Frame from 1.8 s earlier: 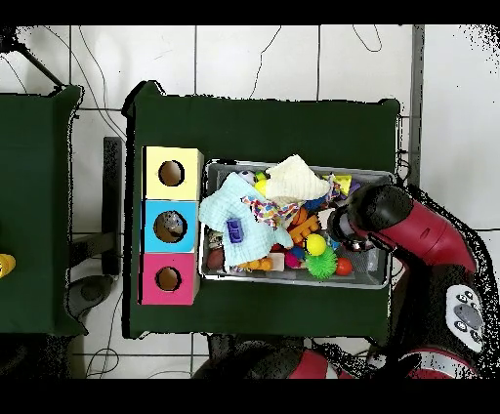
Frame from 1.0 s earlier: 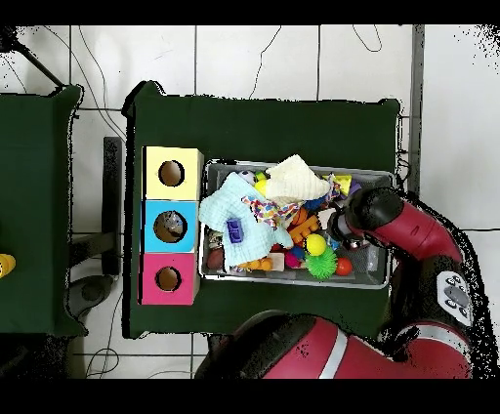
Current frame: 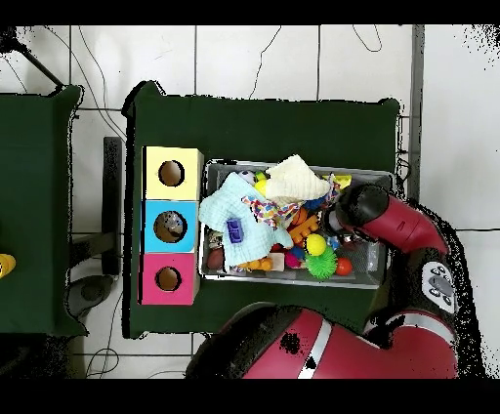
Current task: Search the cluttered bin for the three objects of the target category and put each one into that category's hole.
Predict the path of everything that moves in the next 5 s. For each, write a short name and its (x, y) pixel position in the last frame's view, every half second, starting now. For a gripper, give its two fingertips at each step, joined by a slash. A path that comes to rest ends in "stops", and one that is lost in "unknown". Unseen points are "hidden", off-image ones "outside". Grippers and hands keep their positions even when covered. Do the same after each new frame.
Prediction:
gripper: (340, 225)/(346, 238) (341, 219)/(347, 232) (341, 218)/(348, 231) (347, 219)/(354, 232) (363, 221)/(369, 235) (367, 224)/(373, 238) (362, 230)/(368, 244) (359, 233)/(365, 247) (356, 234)/(363, 248) (352, 234)/(358, 247) (346, 233)/(352, 246)

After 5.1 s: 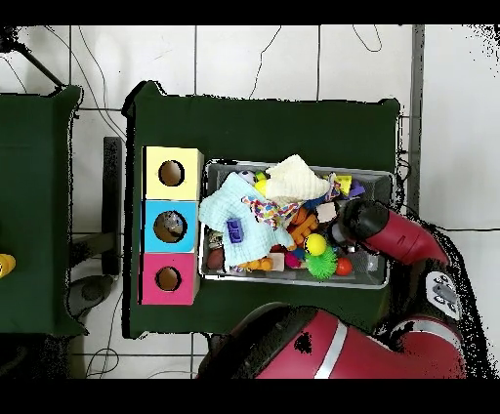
gripper: (343, 233)/(350, 246) (344, 237)/(346, 241) (343, 238)/(343, 238) (343, 237)/(343, 237) (345, 236)/(345, 236) (347, 228)/(354, 243) (352, 230)/(358, 244) (349, 228)/(355, 243) (344, 227)/(349, 241) (339, 225)/(344, 238) (332, 225)/(338, 238)

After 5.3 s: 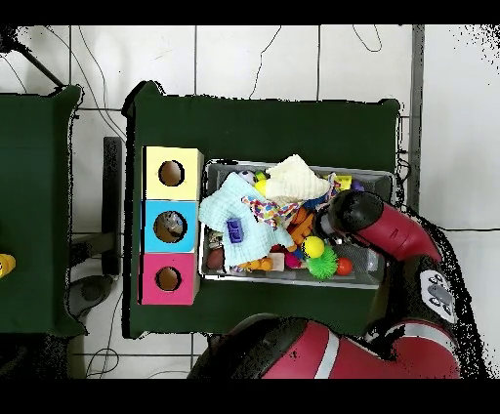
gripper: (330, 225)/(336, 238) (328, 225)/(334, 238) (328, 225)/(334, 238) (329, 225)/(334, 239) (331, 231)/(337, 244) (340, 241)/(343, 248) (338, 244)/(338, 244) (332, 248)/(332, 248) (331, 239)/(336, 253) (332, 244)/(338, 258) (333, 246)/(339, 260)

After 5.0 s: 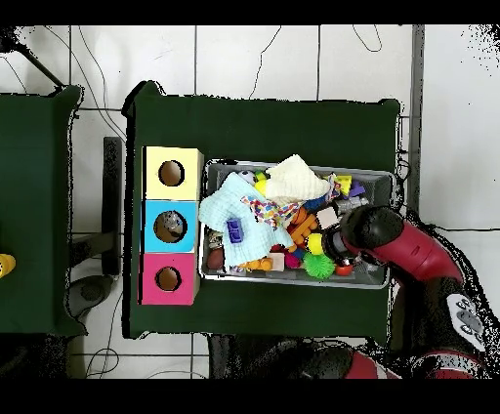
gripper: (333, 246)/(339, 260) (347, 247)/(353, 261) (351, 248)/(357, 262) (348, 246)/(354, 260) (346, 246)/(351, 259) (346, 246)/(351, 259) (343, 242)/(349, 255) (342, 238)/(348, 251) (340, 237)/(347, 250) (334, 232)/(340, 245) (336, 234)/(336, 234)

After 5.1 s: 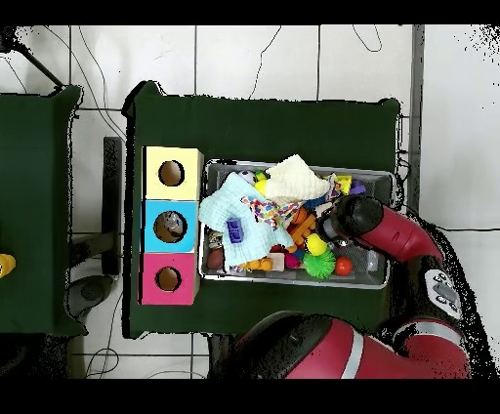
gripper: (336, 233)/(336, 233) (337, 232)/(337, 232) (347, 228)/(347, 228) (354, 219)/(358, 229) (353, 221)/(360, 235) (348, 226)/(354, 240) (342, 227)/(348, 241) (336, 227)/(342, 241) stops

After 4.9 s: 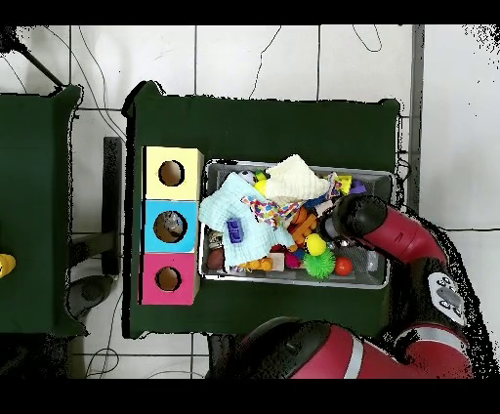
gripper: (334, 226)/(340, 239) (335, 228)/(341, 241) (339, 234)/(345, 248) (340, 236)/(345, 249) (338, 236)/(344, 249) (337, 235)/(343, 249) (336, 234)/(341, 247) (335, 236)/(335, 236) (335, 236)/(335, 236) (338, 234)/(338, 234) (348, 228)/(348, 228)

